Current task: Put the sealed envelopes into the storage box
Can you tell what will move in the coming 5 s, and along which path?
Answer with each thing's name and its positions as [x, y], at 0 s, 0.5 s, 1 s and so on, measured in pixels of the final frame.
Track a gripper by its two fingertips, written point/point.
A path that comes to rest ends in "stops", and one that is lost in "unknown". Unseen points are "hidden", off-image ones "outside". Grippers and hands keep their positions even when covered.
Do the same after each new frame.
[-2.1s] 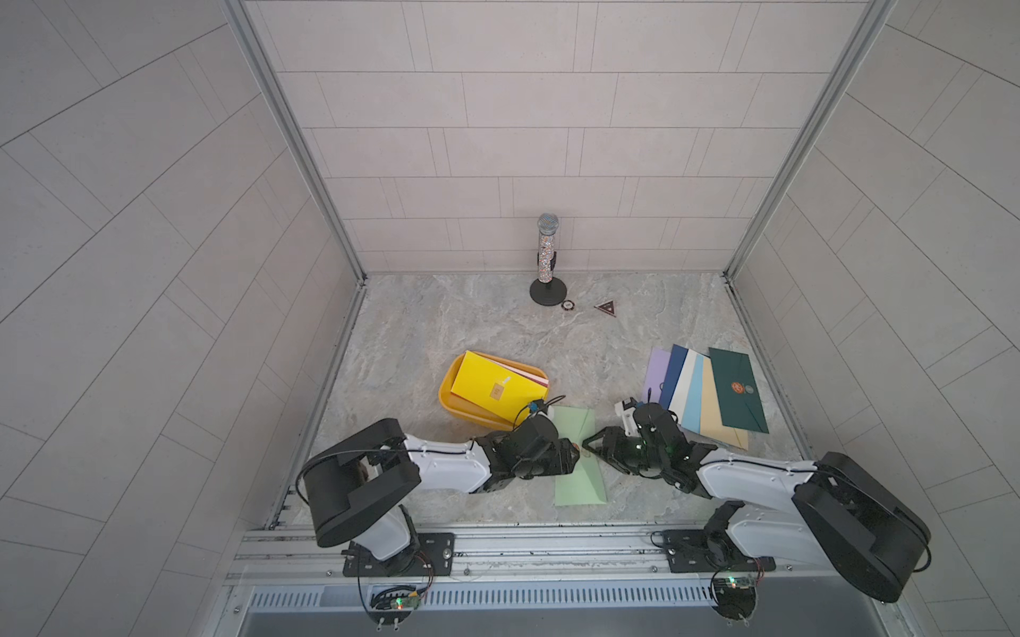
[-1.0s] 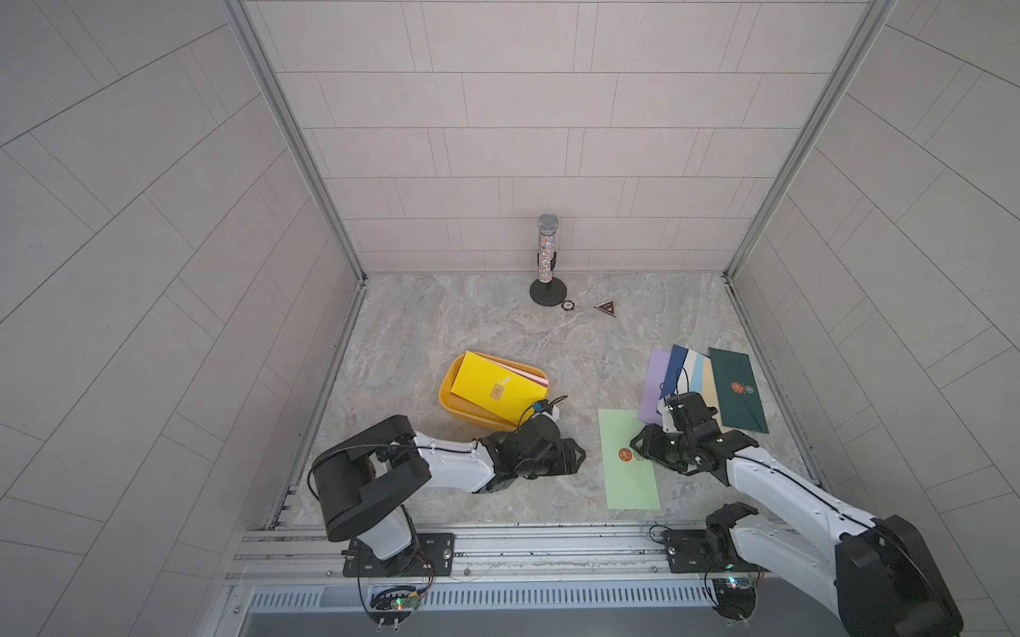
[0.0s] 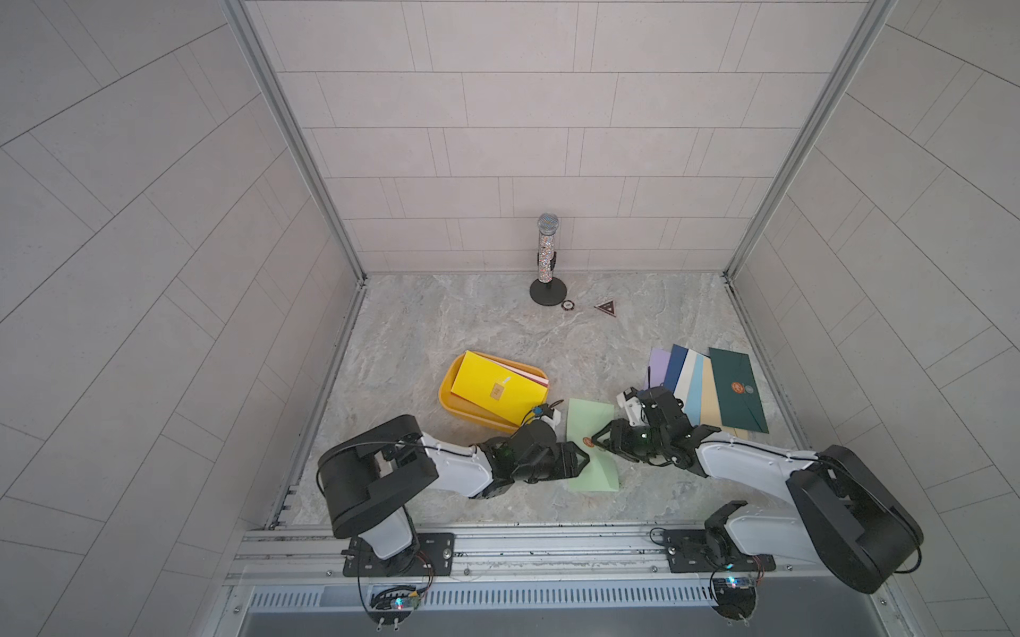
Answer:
light green envelope: [593, 444] [591, 451] [591, 452] [588, 449] [584, 445] [582, 443] [584, 440] [594, 425] [591, 385] [549, 362] [512, 366]
left gripper: [590, 455]/[582, 470] [577, 461]/[570, 476] [583, 460]/[576, 474] [590, 459]/[584, 473] [591, 459]/[585, 473] [592, 459]/[585, 473] [593, 459]/[586, 473] [584, 466]/[578, 482] [547, 448]/[541, 472] [489, 419]/[483, 454] [462, 410]/[456, 452]
right gripper: [591, 438]/[598, 446] [600, 443]/[607, 450] [608, 455]/[615, 462] [602, 459]/[611, 467] [599, 451]/[609, 462] [601, 445]/[609, 457] [602, 447]/[610, 457] [611, 436]/[616, 442] [608, 398]/[612, 405] [568, 371]/[573, 376] [529, 365]/[534, 369]

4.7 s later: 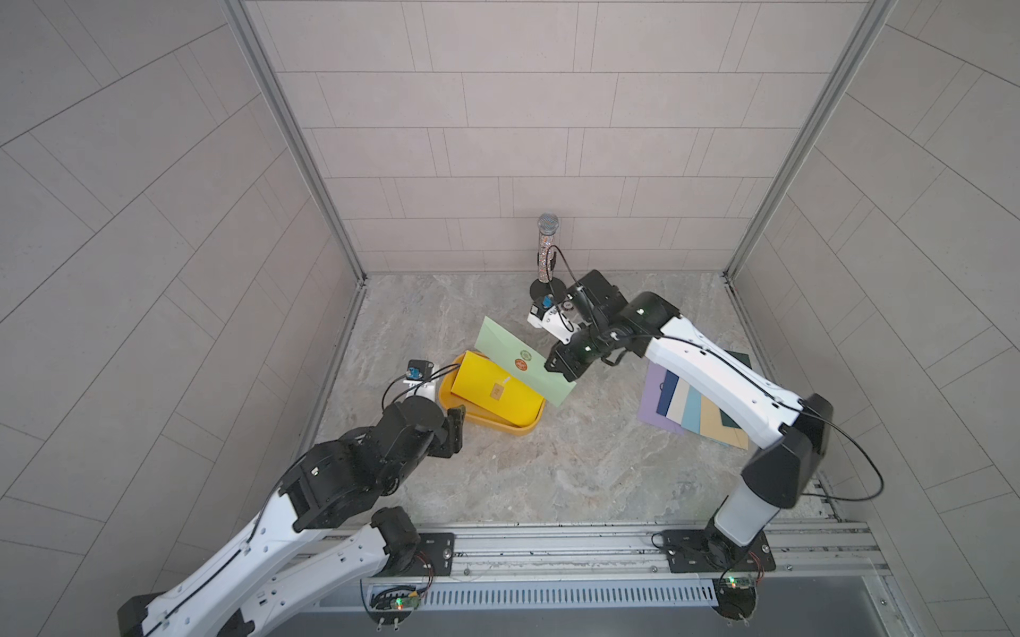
light green envelope: [524, 360] [504, 369] [501, 374] [501, 371] [504, 365] [506, 373] stops
tan envelope: [724, 404] [724, 404] [724, 404] [724, 404] [724, 404] [724, 404] [724, 404] [724, 404] [724, 404] [690, 402] [649, 415]
light blue envelope: [708, 398] [708, 398] [708, 398] [708, 398] [708, 398] [708, 398] [708, 398] [708, 398] [708, 399] [674, 400] [634, 415]
cream envelope: [696, 393] [696, 393] [696, 393] [696, 393] [696, 393] [696, 393] [696, 393] [696, 393] [696, 394] [663, 396] [622, 413]
navy blue envelope: [685, 387] [685, 387] [685, 387] [685, 387] [685, 387] [685, 387] [685, 387] [685, 387] [685, 388] [650, 393] [610, 412]
lavender envelope: [666, 390] [666, 390] [666, 390] hidden hidden hidden hidden [666, 390] [666, 390] [636, 399] [598, 421]
right gripper: [545, 365]/[550, 369] [518, 365]/[523, 369] [516, 368]/[520, 373] [515, 363]/[520, 368] [517, 356]/[521, 361] [519, 362]/[527, 371] [529, 363]/[539, 373] [582, 363]/[594, 372] [663, 373]/[677, 379] [629, 388]/[642, 393] [603, 397]/[614, 404]

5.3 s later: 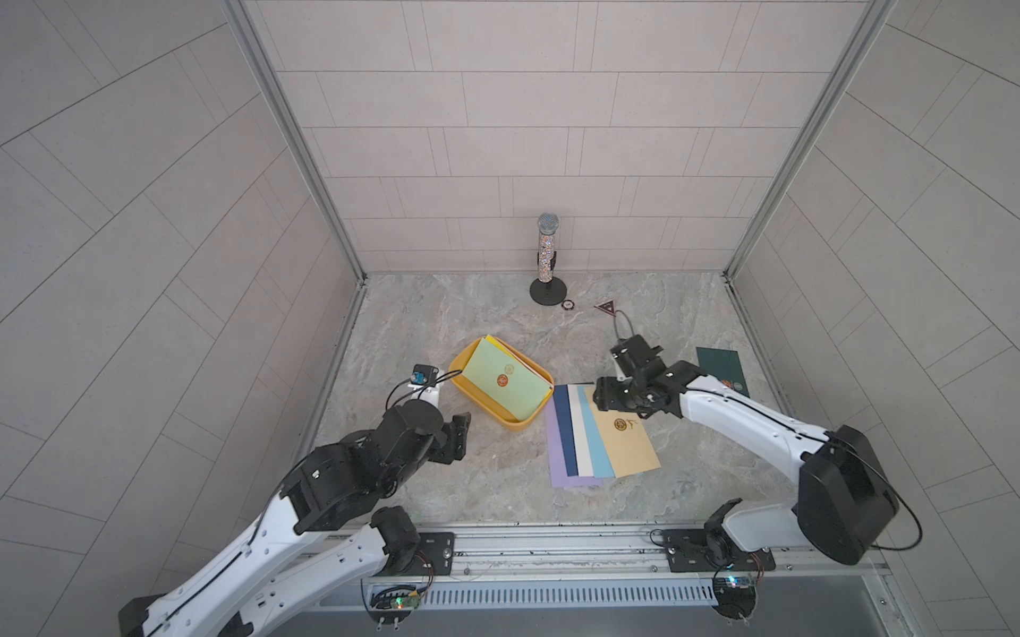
tan envelope: [623, 428] [616, 428] [591, 428] [593, 428] [592, 426] stops
left gripper: [469, 416]/[462, 457] [511, 432]/[504, 464] [546, 436]/[539, 464] [575, 435]/[571, 455] [581, 435]/[575, 456] [585, 435]/[579, 457] [586, 435]/[580, 457] stops
right gripper: [594, 398]/[602, 409] [621, 425]/[627, 434] [607, 437]/[614, 446] [602, 422]/[612, 430] stops

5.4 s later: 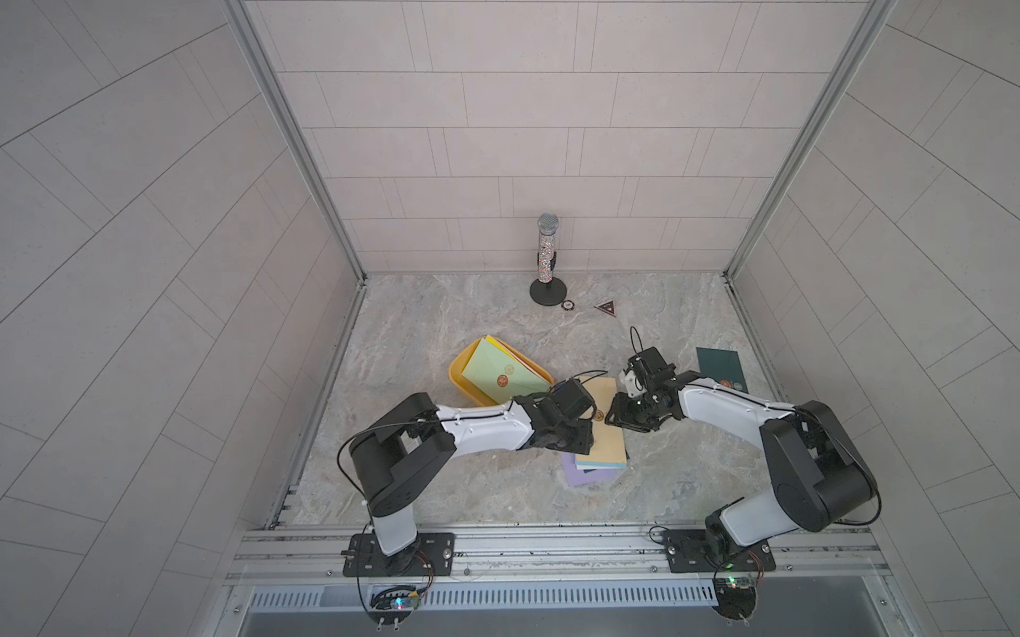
right gripper: [606, 419]/[614, 427] [606, 419]/[614, 427] [606, 420]/[614, 428] [606, 418]/[614, 426] [610, 422]/[616, 430] [613, 426]/[622, 434] [611, 413]/[621, 420] [609, 391]/[620, 399] [609, 390]/[620, 399] [609, 392]/[620, 401] [609, 397]/[622, 408]

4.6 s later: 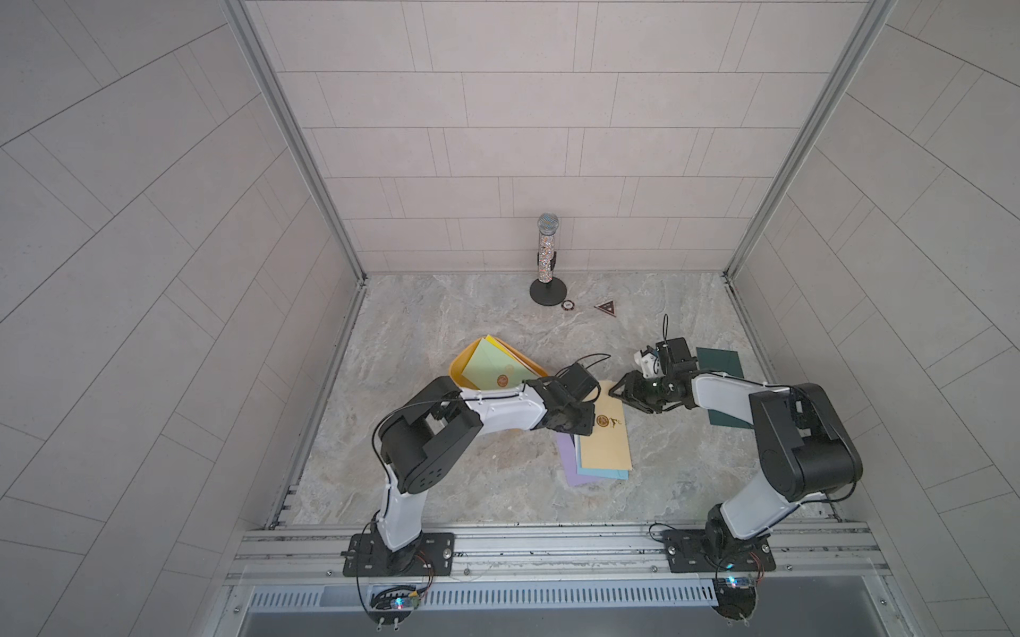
tan envelope: [602, 425] [602, 427] [604, 428] [610, 427] [605, 402] [557, 363] [525, 363] [513, 384] stops
left gripper: [594, 414]/[590, 435] [595, 414]/[590, 435] [596, 414]/[591, 435] [595, 414]/[590, 433] [572, 402]/[568, 425] [488, 381]/[488, 412] [468, 390]/[470, 424] stops
right gripper: [609, 392]/[620, 401] [609, 397]/[623, 410] [608, 404]/[627, 419] [614, 409]/[629, 420] [612, 388]/[616, 392] [557, 350]/[562, 355] [521, 347]/[526, 352] [515, 365]/[520, 370] [516, 369]/[521, 372] stops

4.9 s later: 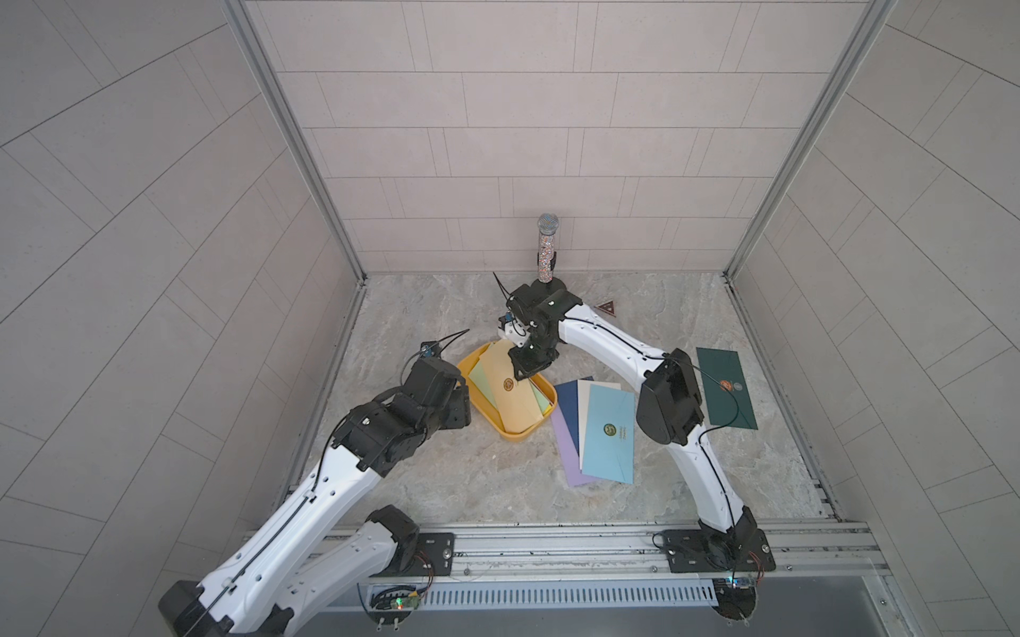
right gripper: [513, 376]/[518, 379] [511, 374]/[516, 377] [511, 376]/[517, 379] [512, 377]/[517, 380] [509, 380]/[514, 383] [506, 382]/[512, 385] [504, 380]/[510, 383] [505, 363]/[514, 370] [497, 353]/[505, 362] [489, 356]/[497, 366] [566, 355]/[576, 369]

